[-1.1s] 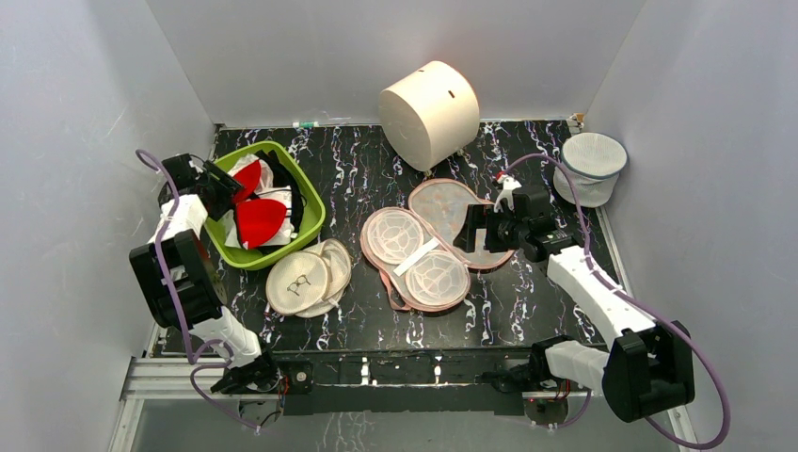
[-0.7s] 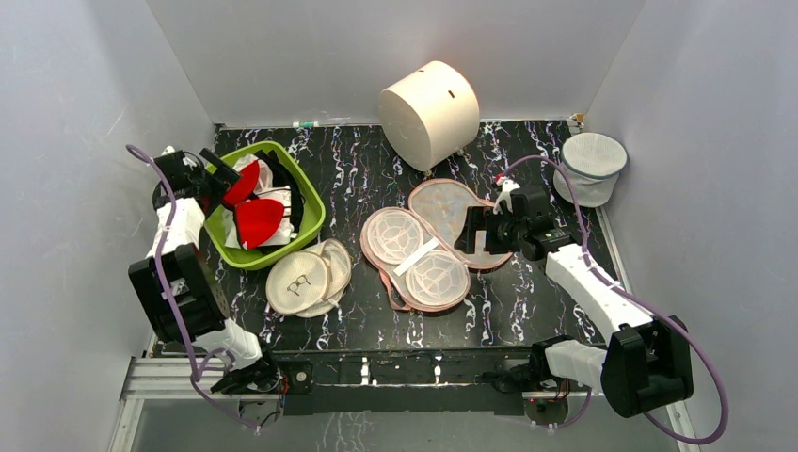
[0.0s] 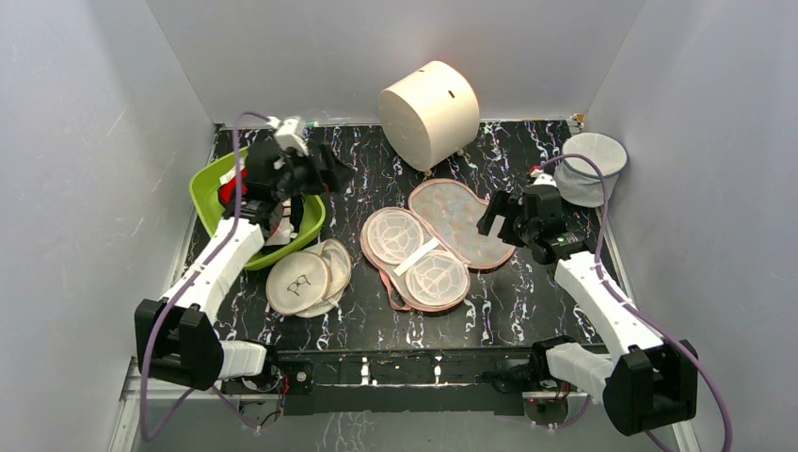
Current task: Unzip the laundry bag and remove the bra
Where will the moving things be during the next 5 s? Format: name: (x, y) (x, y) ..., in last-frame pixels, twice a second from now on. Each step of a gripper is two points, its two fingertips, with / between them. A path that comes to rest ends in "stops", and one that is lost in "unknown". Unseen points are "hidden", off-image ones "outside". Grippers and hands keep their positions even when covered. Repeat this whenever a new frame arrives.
pink patterned mesh laundry bag: (438, 245) (438, 245) (438, 245) (438, 245) (437, 246) (438, 245) (451, 235) (446, 239) (431, 247) stops
robot's left gripper: (324, 170)/(352, 170) (347, 175)/(374, 182) (350, 175)/(376, 183) (351, 176)/(377, 183) (353, 177)/(378, 184) (353, 177)/(378, 184) (354, 179)/(379, 185) (347, 180)/(374, 185) (341, 179)/(370, 184) (341, 183)/(370, 188) (315, 173)/(349, 176)
robot's right gripper: (480, 224)/(512, 233) (484, 203)/(508, 206) (480, 208)/(499, 205) (477, 208)/(499, 205) (482, 207)/(496, 205) (499, 204)/(499, 204) (512, 200)/(512, 200) (424, 234)/(424, 234) (401, 259)/(402, 258) (401, 225)/(426, 224) (500, 177)/(537, 178)

